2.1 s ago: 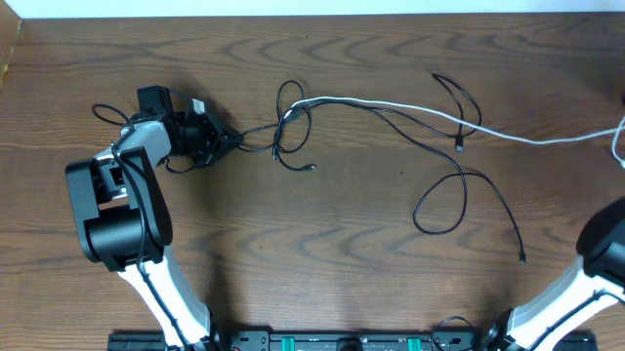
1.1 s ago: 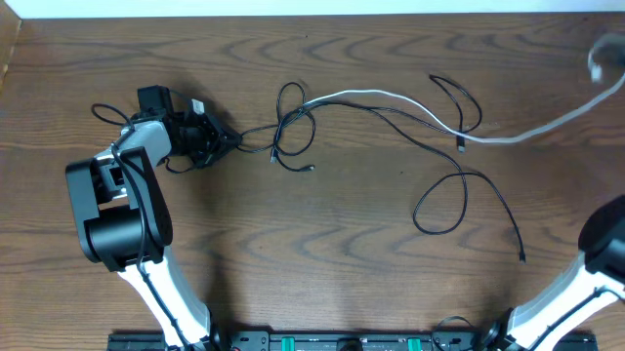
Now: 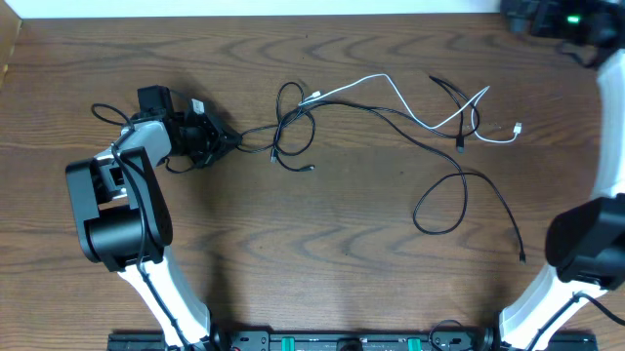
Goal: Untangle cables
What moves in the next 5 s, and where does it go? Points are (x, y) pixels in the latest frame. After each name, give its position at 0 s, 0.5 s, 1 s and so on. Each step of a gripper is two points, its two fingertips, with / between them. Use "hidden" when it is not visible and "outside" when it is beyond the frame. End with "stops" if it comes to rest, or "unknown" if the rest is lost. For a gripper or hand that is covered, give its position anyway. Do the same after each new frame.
white cable: (425, 118) (425, 118) (425, 118) (426, 117) (427, 115) (421, 103) (414, 89) (447, 83) (479, 91) (510, 108) (520, 123)
robot's right gripper: (495, 1)/(540, 7) (354, 52)/(392, 54) (297, 91)/(334, 101) (303, 79)/(340, 94) (300, 85)/(328, 96) (307, 89)/(307, 89) (299, 45)/(299, 45) (382, 45)/(382, 45) (487, 52)/(487, 52) (560, 99)/(560, 99) (514, 116)/(514, 116)

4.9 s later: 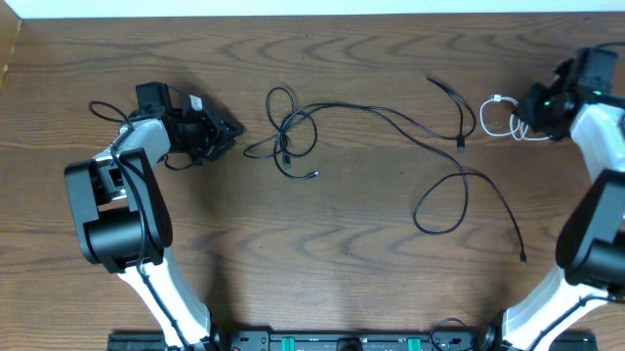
white cable: (514, 121) (547, 130) (579, 141) (609, 165) (609, 174) (597, 175) (586, 172) (574, 170) (560, 164) stops
robot's right gripper: (522, 111)/(522, 111) (519, 113)/(519, 113) (623, 149)/(623, 149) outside (591, 169)/(591, 169) (577, 159)/(595, 179) (572, 161)/(603, 198) (569, 148)/(610, 179) (548, 150)/(594, 171) (530, 119)/(555, 152) (555, 105)/(557, 152)

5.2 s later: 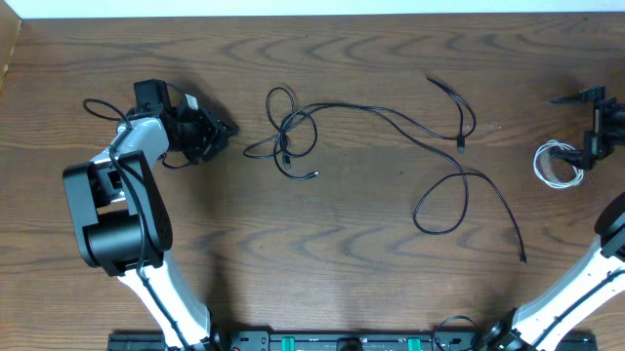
long black cable: (408, 161) (408, 161) (408, 161) (408, 161) (408, 161) (408, 161) (406, 158) (403, 154) (400, 151) (395, 150) (389, 150)
robot's left gripper: (227, 143)/(235, 132) (226, 143)/(235, 131) (226, 143)/(235, 131) (228, 142)/(237, 130) (240, 146)/(248, 132) (252, 151)/(258, 139) (252, 151)/(258, 139) (254, 147)/(255, 145) (251, 148)/(252, 147) (241, 150)/(242, 148) (222, 152)/(223, 151)
robot's right gripper: (550, 101)/(551, 149) (509, 94)/(523, 133) (442, 90)/(470, 111) (377, 84)/(411, 89) (296, 87)/(328, 88) (270, 107)/(295, 107) (274, 130)/(294, 131) (280, 126)/(280, 126) (280, 102)/(280, 102) (304, 93)/(304, 93) (291, 106)/(299, 108)

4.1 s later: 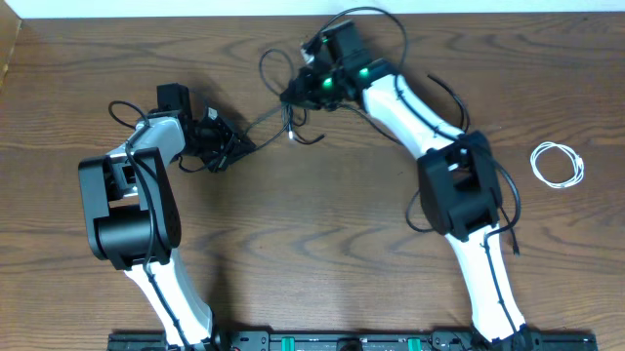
black USB cable: (369, 101) (367, 103) (366, 105) (364, 107) (365, 108) (364, 113) (362, 116) (363, 113) (364, 111) (356, 108) (350, 111)
long black cable: (399, 150) (394, 150) (388, 150) (383, 149) stops
robot's left gripper: (251, 149)/(251, 147) (236, 150)/(237, 149) (222, 152)/(223, 151) (222, 152)/(223, 151) (222, 152)/(223, 151) (222, 152)/(223, 151) (222, 152)/(223, 151) (222, 152)/(223, 151) (231, 138)/(235, 127) (256, 129)/(260, 116) (262, 127)/(265, 118)
robot's right gripper: (286, 97)/(286, 97) (301, 96)/(301, 97) (290, 105)/(298, 107) (262, 101)/(273, 100) (262, 98)/(274, 98) (266, 99)/(273, 100) (253, 109)/(259, 108) (256, 120)/(256, 120) (271, 107)/(271, 107) (261, 99)/(261, 99) (244, 105)/(244, 105)

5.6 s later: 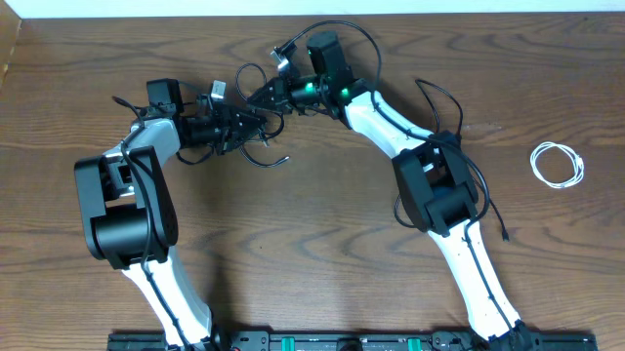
robot's right gripper: (251, 101)/(251, 101) (257, 95)/(257, 95) (262, 99)/(264, 100) (254, 103)/(258, 105) (240, 109)/(247, 112) (240, 109)/(248, 111) (243, 99)/(243, 99) (266, 89)/(266, 89) (267, 92)/(267, 92) (266, 100)/(266, 100) (250, 114)/(250, 114)

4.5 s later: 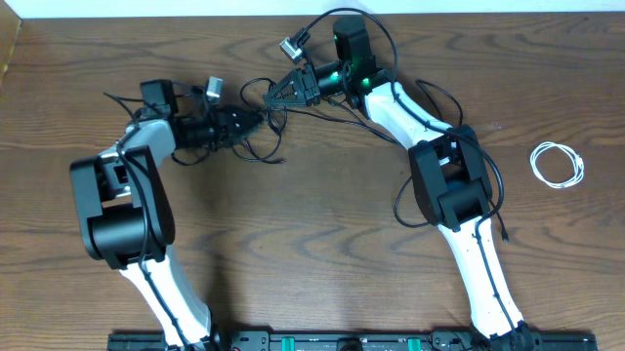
robot's right gripper: (266, 100)/(266, 100) (250, 114)/(250, 114) (250, 98)/(250, 98) (259, 90)/(259, 90) (257, 86)/(258, 91) (263, 103)/(265, 109) (268, 105)/(270, 111) (270, 103)/(272, 109) (268, 104)/(274, 110) (251, 113)/(258, 116) (261, 110)/(261, 110)

